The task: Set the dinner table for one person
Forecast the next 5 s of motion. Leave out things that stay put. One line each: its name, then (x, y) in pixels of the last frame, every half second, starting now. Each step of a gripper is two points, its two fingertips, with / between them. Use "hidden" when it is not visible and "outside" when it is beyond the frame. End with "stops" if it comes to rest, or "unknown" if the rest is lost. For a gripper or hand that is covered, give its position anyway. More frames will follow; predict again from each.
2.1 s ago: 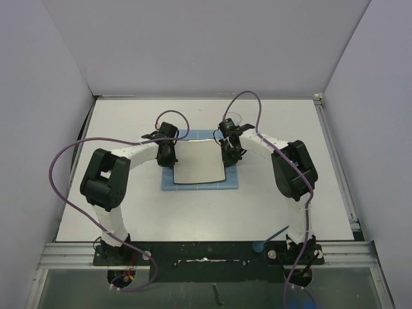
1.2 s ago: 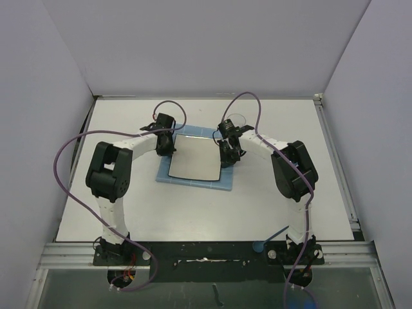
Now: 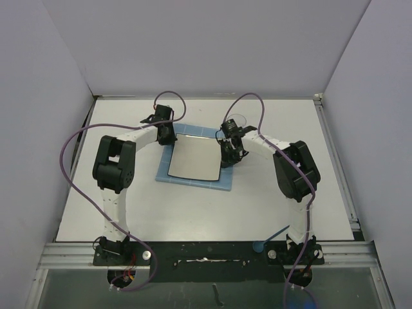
white square plate: (195, 158) (195, 157) (194, 157) (191, 158) (193, 158) (198, 160) (202, 161) (205, 161) (211, 160) (216, 159) (216, 159)
blue checked placemat: (196, 157) (196, 157) (196, 157) (196, 157) (198, 157) (201, 158) (205, 159) (206, 159) (209, 159) (213, 159) (213, 159)
robot's left gripper: (173, 143)/(174, 143) (175, 142)/(176, 142) (172, 146)/(173, 146) (166, 155)/(167, 155) (167, 157)/(168, 157) (174, 164)/(175, 164) (166, 170)/(177, 169) (164, 172)/(177, 171) (175, 175)/(187, 174) (181, 177)/(193, 175) (180, 177)/(192, 175)
robot's right gripper: (222, 167)/(224, 167) (222, 167)/(224, 167) (219, 167)/(225, 167) (219, 168)/(225, 168) (219, 170)/(225, 170) (227, 173)/(229, 173) (230, 173)/(231, 173) (230, 172)/(233, 172) (232, 158)/(246, 160) (231, 160)/(245, 162) (230, 163)/(242, 165)

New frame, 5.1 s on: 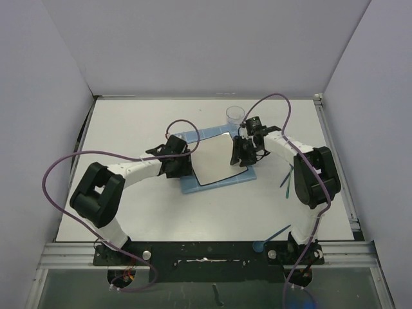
robot's left gripper: (180, 176)/(192, 174) (179, 169)/(180, 169) (181, 175)/(182, 175) (183, 178)/(184, 178) (183, 179)/(184, 178) (183, 178)/(184, 178) (187, 177)/(188, 177) (192, 178)/(193, 178) (200, 172)/(201, 172) (199, 174)/(201, 174) (196, 157)/(198, 158)
robot's right gripper: (232, 164)/(240, 165) (241, 164)/(242, 165) (252, 163)/(253, 163) (250, 166)/(251, 167) (239, 171)/(241, 171) (238, 171)/(239, 171) (246, 168)/(248, 169) (250, 167)/(251, 167) (249, 168)/(250, 169) (249, 168)/(250, 169) (256, 154)/(257, 154)

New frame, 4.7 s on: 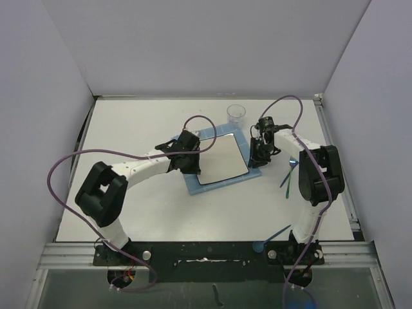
white square plate: (218, 158) (218, 158) (218, 158) (217, 159) (212, 159) (202, 159) stops
blue checked placemat: (216, 158) (216, 158) (216, 158) (216, 158) (213, 158) (207, 158) stops
clear drinking glass: (236, 115) (236, 115) (236, 115) (236, 115) (238, 117) (242, 125) stops
robot's left gripper: (199, 172)/(200, 172) (187, 152)/(188, 152) (181, 152)/(182, 152) (179, 150)/(180, 150) (174, 148)/(175, 148) (165, 146)/(166, 146) (164, 152)/(174, 151) (164, 155)/(176, 153) (164, 147)/(171, 144) (170, 153)/(175, 149) (176, 162)/(181, 159)
robot's right gripper: (250, 165)/(254, 166) (255, 161)/(256, 161) (248, 169)/(250, 169) (248, 171)/(249, 171) (241, 175)/(242, 175) (228, 183)/(229, 183) (226, 186)/(237, 184) (225, 168)/(237, 168) (220, 171)/(230, 171) (223, 165)/(231, 167) (224, 162)/(232, 164)

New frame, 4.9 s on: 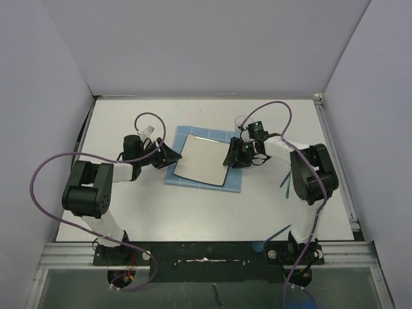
robot's left gripper: (176, 160)/(181, 156) (172, 169)/(178, 164) (176, 167)/(177, 165) (176, 167)/(177, 166) (177, 167)/(178, 166) (179, 167)/(180, 166) (179, 167)/(180, 166) (179, 166)/(180, 166) (181, 166)/(182, 165) (181, 166)/(182, 165) (178, 167)/(187, 164)
robot's right gripper: (224, 164)/(233, 166) (224, 158)/(232, 161) (223, 157)/(230, 160) (227, 158)/(228, 158) (227, 157)/(229, 157) (228, 153)/(229, 154) stops

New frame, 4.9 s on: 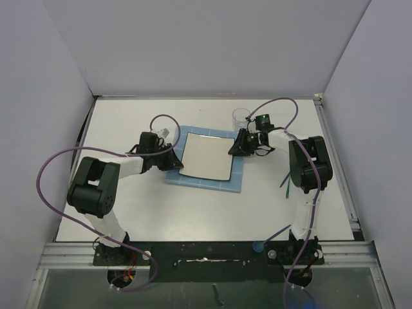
clear drinking glass: (241, 119) (241, 119) (241, 119) (241, 119) (241, 119) (240, 119) (238, 118) (238, 120) (241, 122) (244, 134) (244, 138)
robot's left gripper: (180, 166)/(183, 165) (175, 163)/(186, 160) (170, 156)/(182, 154) (165, 157)/(177, 155) (162, 155)/(174, 154) (162, 156)/(174, 154) (159, 154)/(171, 151) (160, 155)/(171, 152) (161, 156)/(172, 153) (158, 153)/(169, 150) (157, 152)/(168, 150)
robot's right gripper: (229, 153)/(232, 154) (229, 154)/(232, 156) (243, 149)/(248, 151) (252, 108)/(258, 109) (249, 126)/(256, 127) (240, 118)/(250, 120) (239, 118)/(248, 120) (242, 121)/(244, 121) (251, 120)/(253, 119) (252, 123)/(254, 122) (254, 135)/(256, 135)

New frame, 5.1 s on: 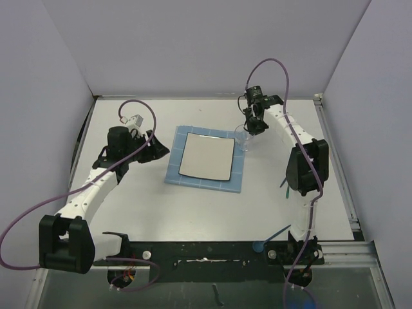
robot's left gripper: (157, 153)/(168, 150) (156, 153)/(167, 150) (156, 154)/(167, 151) (157, 154)/(167, 151) (157, 154)/(167, 151) (157, 154)/(168, 151) (154, 158)/(165, 155) (155, 163)/(165, 160) (155, 158)/(165, 153) (153, 148)/(164, 143) (154, 148)/(164, 143)
robot's right gripper: (253, 134)/(255, 134) (250, 135)/(252, 135) (250, 130)/(252, 130) (249, 129)/(251, 129) (245, 131)/(253, 130) (255, 114)/(265, 114) (283, 160)/(295, 163) (287, 164)/(296, 167) (289, 167)/(297, 170) (291, 171)/(296, 174) (290, 173)/(291, 173)

